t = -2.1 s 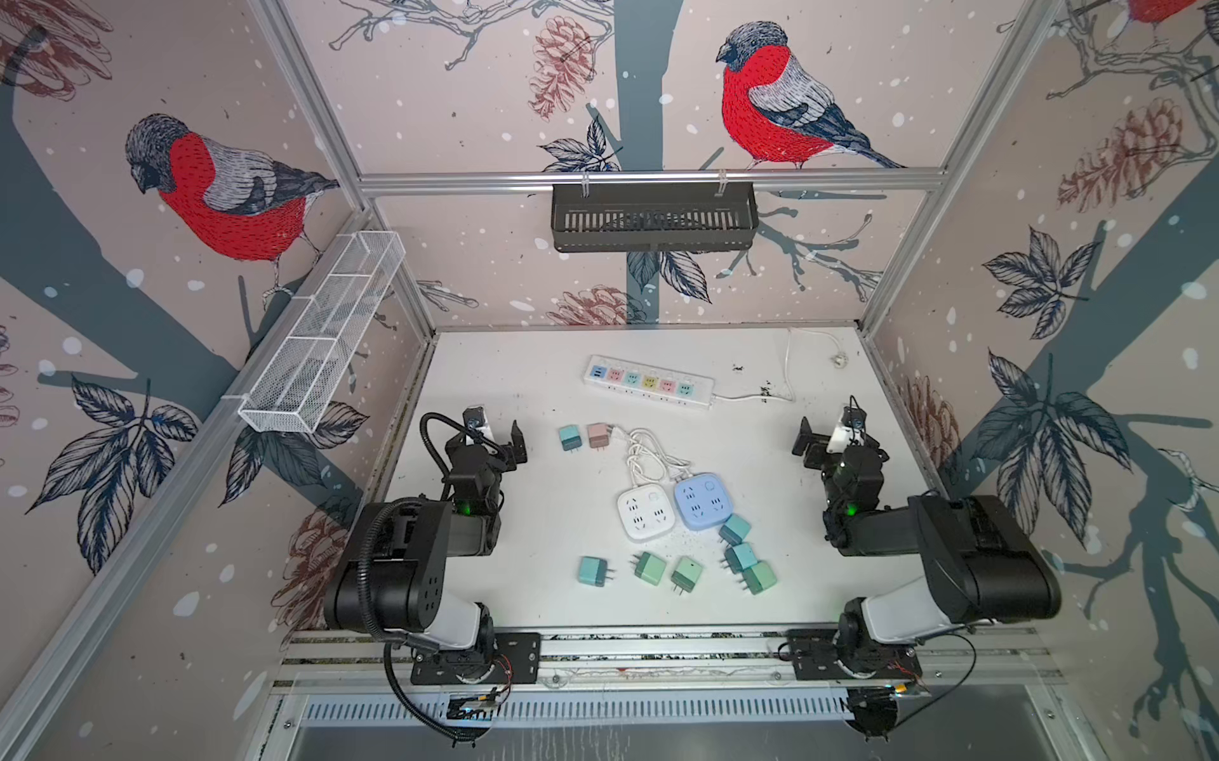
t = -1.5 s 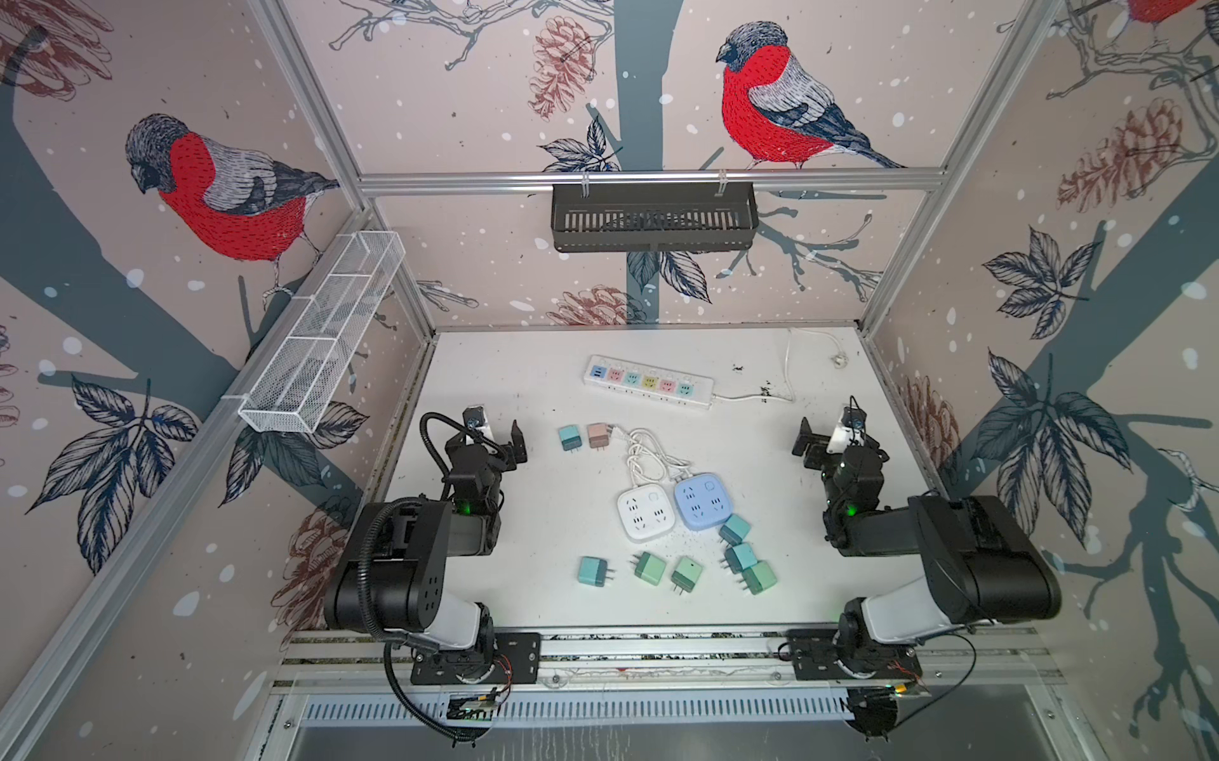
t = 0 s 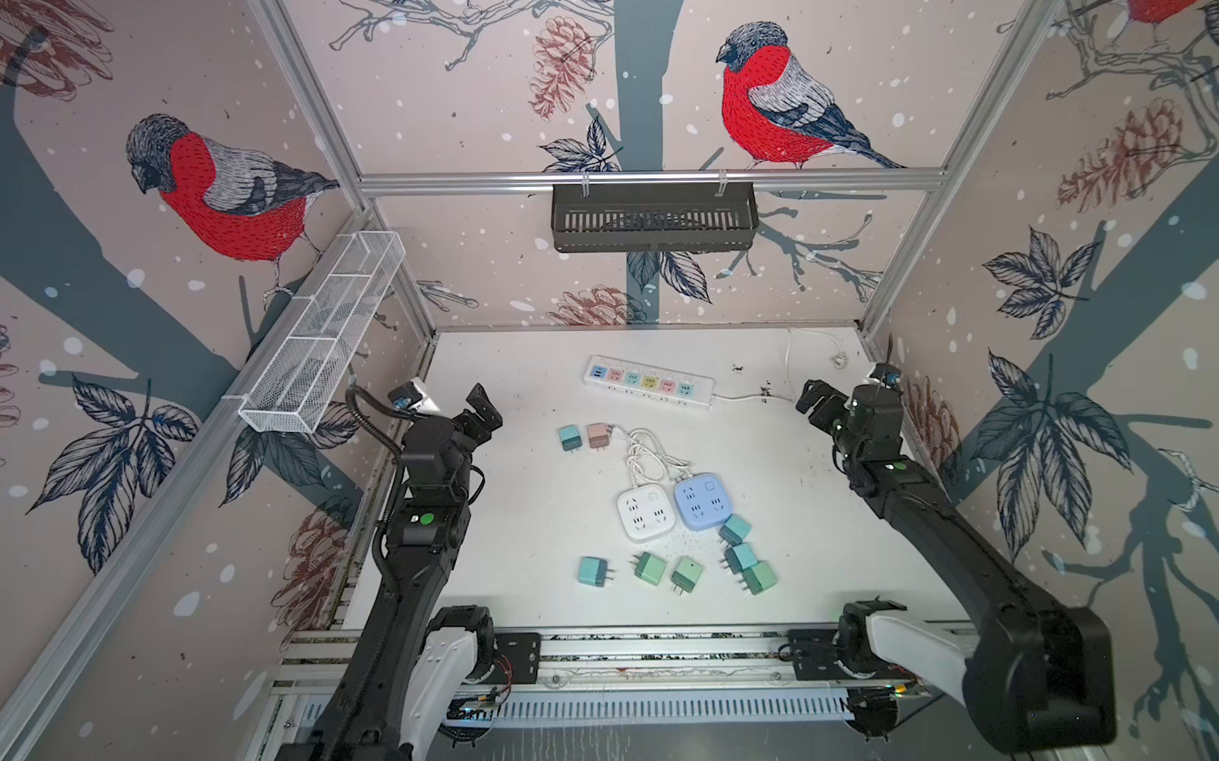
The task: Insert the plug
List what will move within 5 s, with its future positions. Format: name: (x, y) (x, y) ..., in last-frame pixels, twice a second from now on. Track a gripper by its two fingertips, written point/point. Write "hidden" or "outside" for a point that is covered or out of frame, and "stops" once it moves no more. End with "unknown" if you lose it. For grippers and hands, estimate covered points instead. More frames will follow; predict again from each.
robot's left gripper: (433, 413)/(479, 386) (457, 453)/(488, 426) (526, 465)/(551, 452) (572, 481)/(600, 472) (577, 490)/(604, 479) (580, 498)/(606, 486) (584, 508)/(609, 496) (591, 497)/(617, 488) (600, 494)/(626, 487) (599, 509)/(623, 504) (593, 479)/(622, 473)
robot's right gripper: (808, 383)/(850, 408) (747, 439)/(783, 450) (711, 487)/(734, 490) (683, 496)/(706, 497) (655, 495)/(680, 495) (639, 500)/(661, 499) (639, 518)/(661, 517) (641, 468)/(668, 471) (625, 448)/(648, 448) (621, 483)/(638, 481) (623, 480)/(646, 478)

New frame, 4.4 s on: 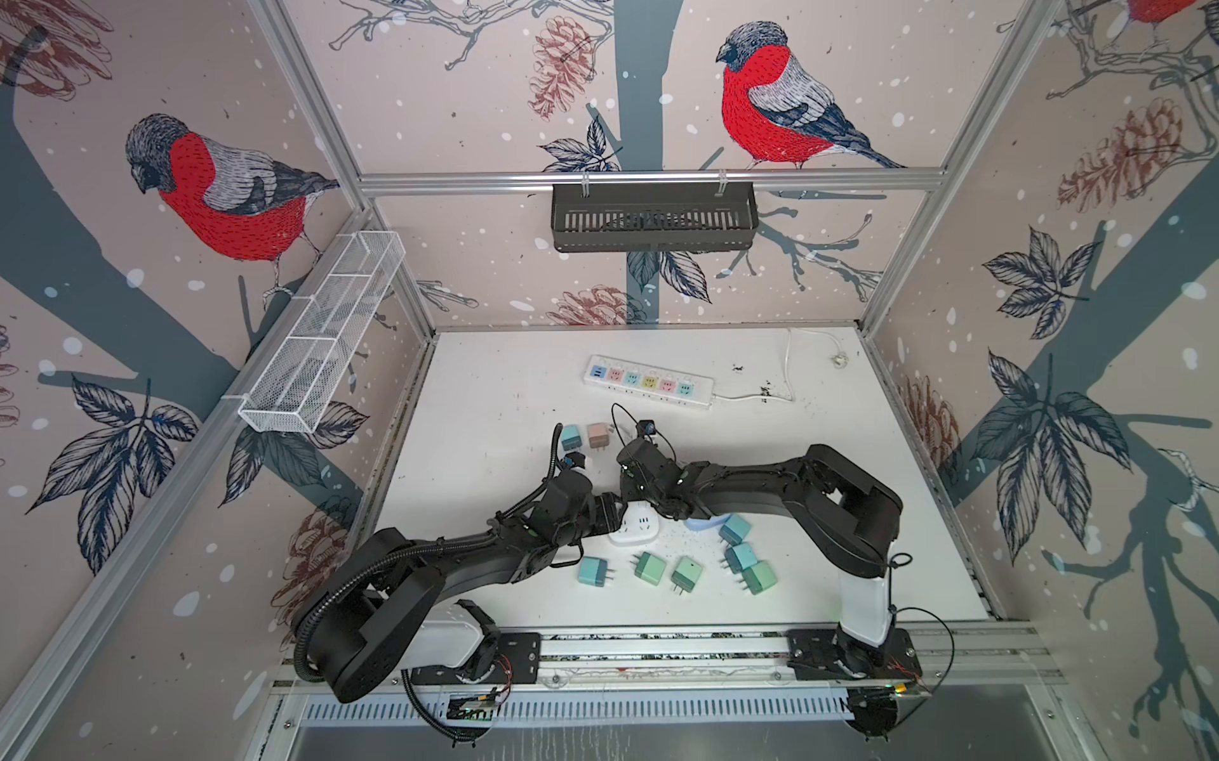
light green plug: (686, 573) (685, 574) (684, 576) (684, 576) hidden hidden hidden hidden hidden (699, 523) (712, 476)
robot's left gripper: (601, 507)/(625, 502) (597, 492)/(624, 487) (526, 469)/(570, 457) (512, 498)/(554, 487) (530, 499)/(571, 494) (530, 498)/(572, 492) (530, 497)/(572, 491) (530, 498)/(572, 492) (529, 497)/(571, 491) (527, 494)/(572, 488) (531, 464)/(575, 458)
robot's right gripper: (620, 476)/(638, 475) (624, 490)/(642, 488) (650, 501)/(677, 498) (680, 554)/(714, 549) (661, 564)/(696, 559) (681, 576)/(718, 569) (681, 576)/(714, 570) (667, 576)/(700, 568) (673, 580)/(694, 574) (679, 553)/(700, 548) (699, 472)/(720, 470)

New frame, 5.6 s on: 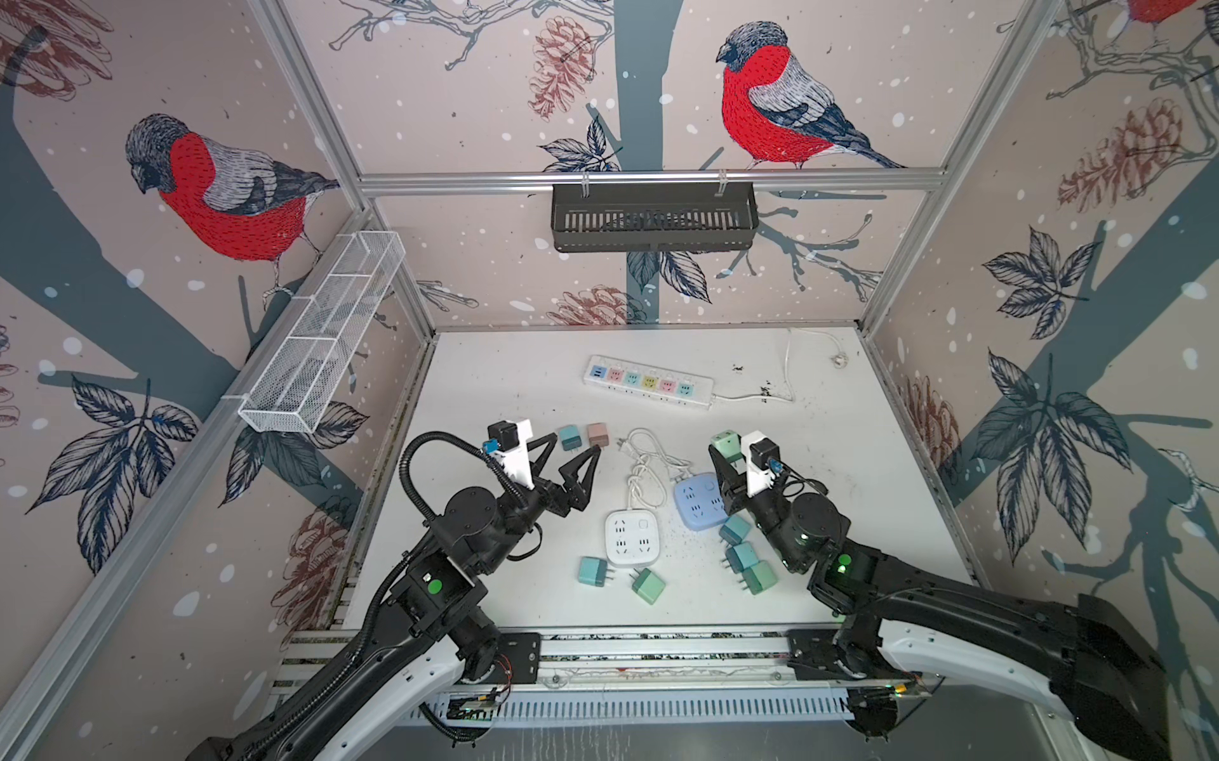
light green plug: (726, 447) (697, 476) (682, 486) (675, 487) (673, 483) (649, 474) hidden hidden hidden hidden hidden
robot's left gripper: (557, 435)/(599, 447) (617, 446)/(643, 467) (650, 464)/(672, 488) (667, 476)/(686, 499) (679, 480)/(688, 490) (648, 465)/(659, 477) (633, 478)/(640, 493) (652, 504)/(656, 519) (653, 525)/(658, 540) stops
robot's right gripper: (710, 447)/(732, 437) (679, 486)/(694, 465) (670, 500)/(683, 477) (662, 499)/(674, 476) (662, 496)/(674, 473) (682, 491)/(722, 444) (771, 446)/(823, 441) (787, 439)/(833, 443) (782, 441)/(828, 445) (771, 445)/(816, 447) (767, 445)/(812, 445)

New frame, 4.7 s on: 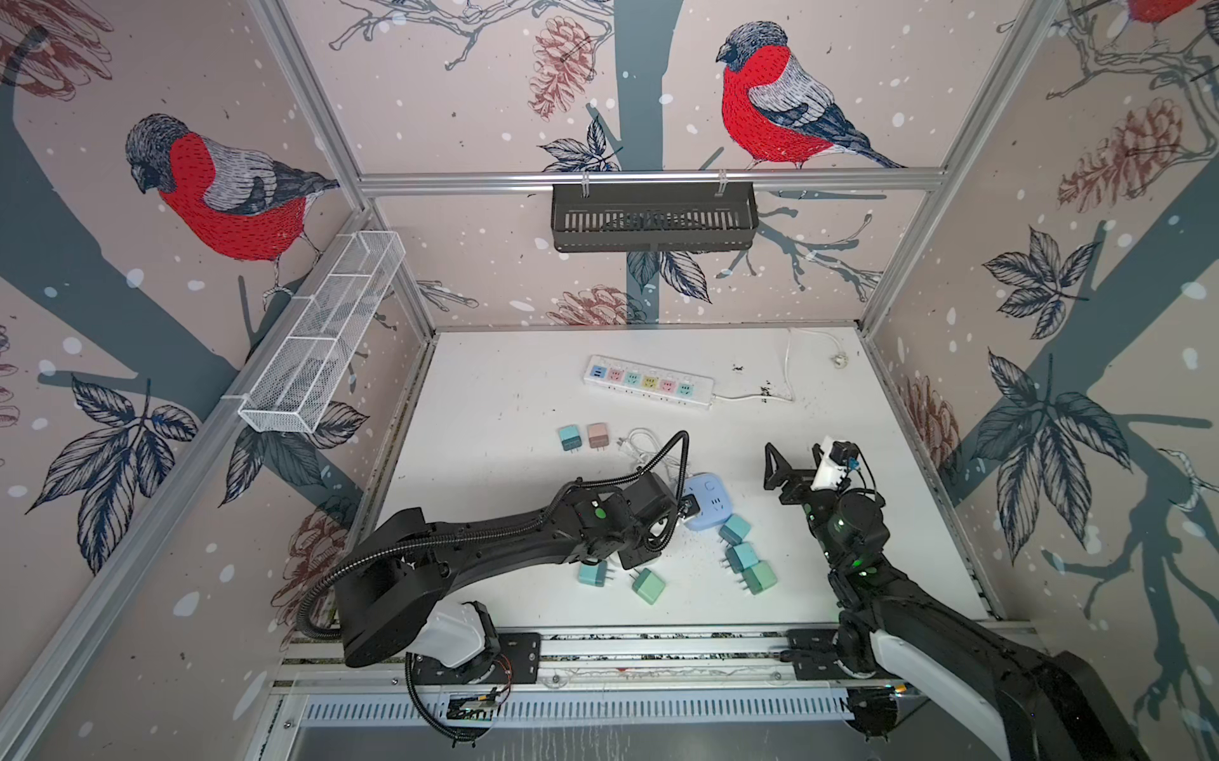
robot's left gripper: (647, 526)/(653, 541) (647, 525)/(652, 540) (645, 531)/(650, 546) (646, 529)/(652, 544) (650, 530)/(655, 545) (654, 528)/(659, 542) (663, 523)/(668, 537) (649, 499)/(668, 549) (552, 463)/(603, 478) (505, 490)/(556, 482) (505, 493)/(555, 483)
robot's right gripper: (768, 445)/(813, 446) (767, 447)/(812, 446) (772, 444)/(816, 443) (774, 443)/(820, 446) (773, 416)/(817, 425) (744, 396)/(769, 412) (758, 412)/(786, 432) (763, 434)/(798, 449) (700, 482)/(736, 479) (660, 557)/(704, 538) (628, 586)/(678, 564)

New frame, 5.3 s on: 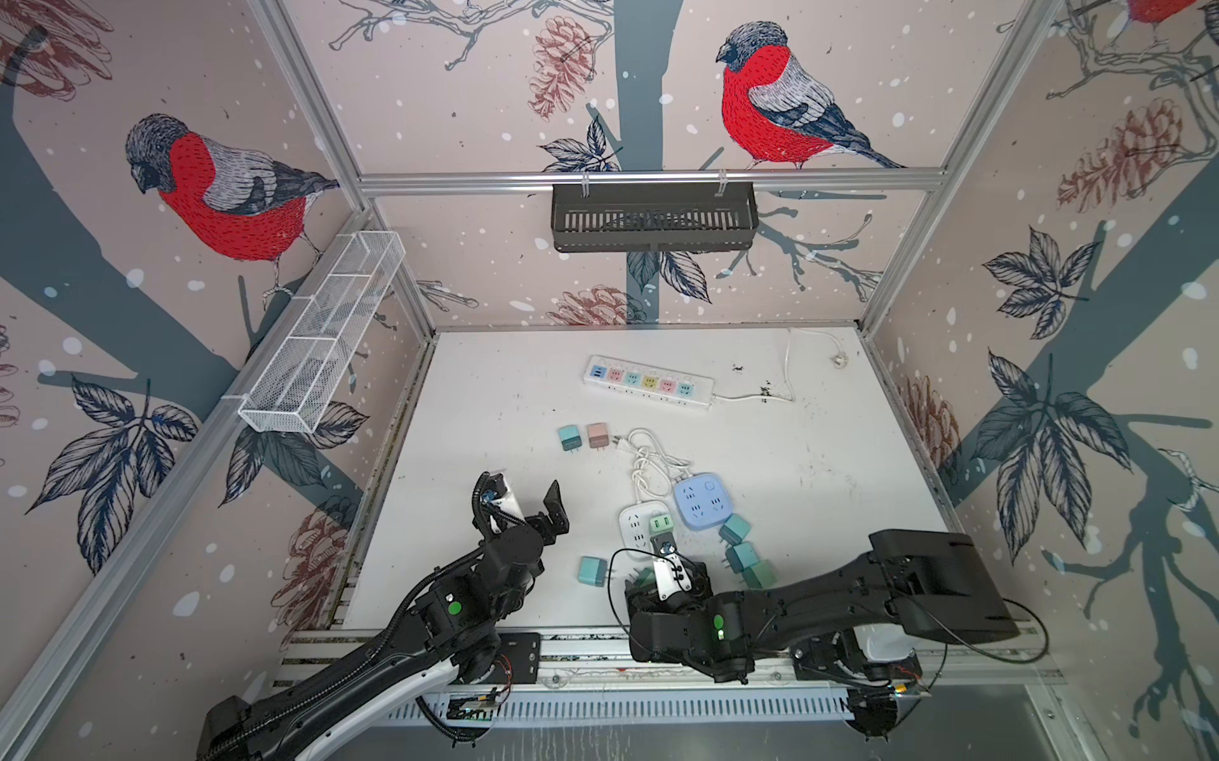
light green plug: (648, 586) (651, 584) (684, 573) (697, 554) (696, 551) hidden hidden hidden hidden (717, 495) (701, 484)
robot's left gripper: (506, 494)/(555, 483) (505, 493)/(555, 483) (505, 494)/(555, 483) (506, 494)/(555, 483) (506, 494)/(556, 483) (508, 494)/(558, 484) (509, 494)/(560, 485) (510, 494)/(561, 486) (523, 478)/(572, 474) (549, 444)/(597, 456) (617, 459)/(651, 488)
robot's right gripper: (627, 584)/(676, 565) (633, 585)/(682, 568) (672, 587)/(721, 574) (702, 567)/(736, 563) (682, 563)/(721, 557) (676, 563)/(713, 557) (678, 557)/(704, 553) (677, 557)/(699, 553) (694, 540)/(715, 536) (711, 487)/(734, 481) (686, 488)/(705, 469)

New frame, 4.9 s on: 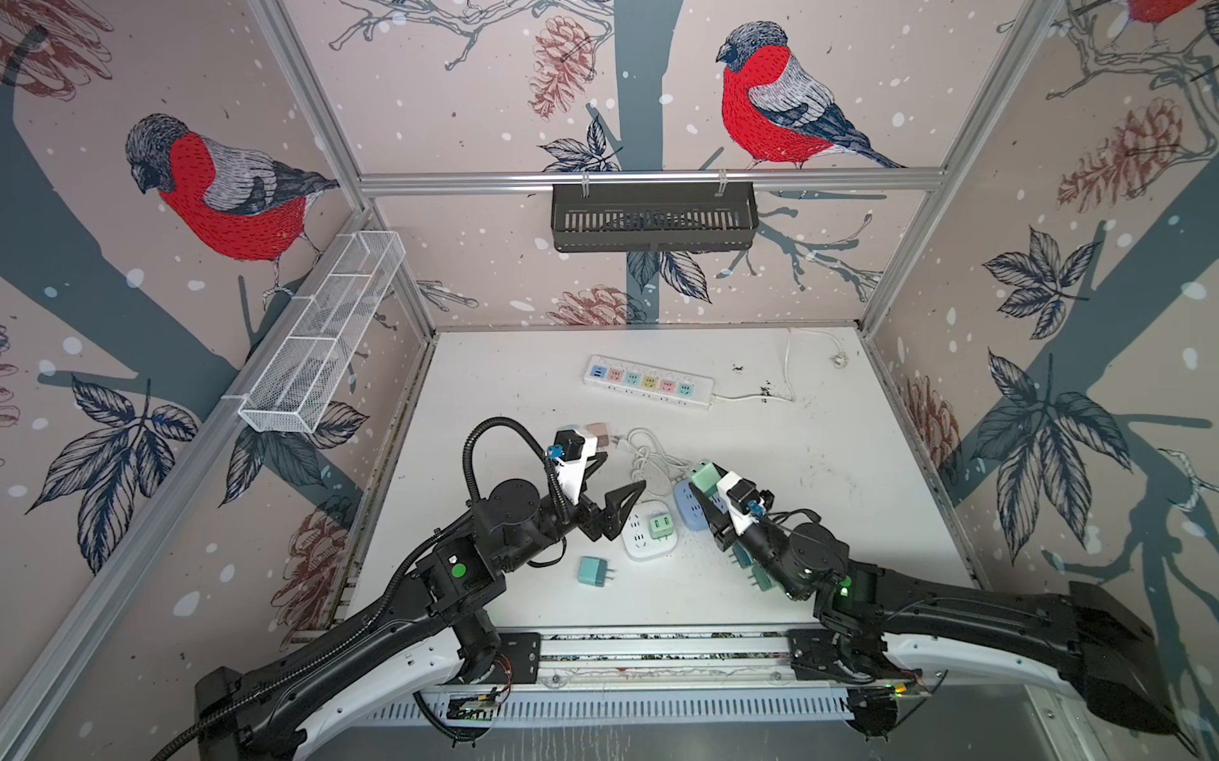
light green plug: (707, 479) (690, 495) (679, 506) (675, 504) (674, 501) (646, 483) hidden hidden hidden hidden hidden
robot's left gripper: (607, 454)/(643, 482) (642, 470)/(669, 506) (658, 482)/(678, 517) (678, 500)/(688, 518) (677, 500)/(685, 513) (629, 475)/(641, 488) (622, 477)/(632, 490) (618, 497)/(626, 510) (618, 508)/(625, 521) (625, 520)/(632, 534) (634, 527)/(640, 541)
robot's right gripper: (691, 483)/(711, 467) (679, 501)/(695, 478) (667, 517)/(680, 493) (667, 517)/(680, 493) (665, 536)/(695, 483) (727, 484)/(777, 453) (791, 440)/(840, 442) (791, 439)/(837, 441) (777, 445)/(822, 445) stops

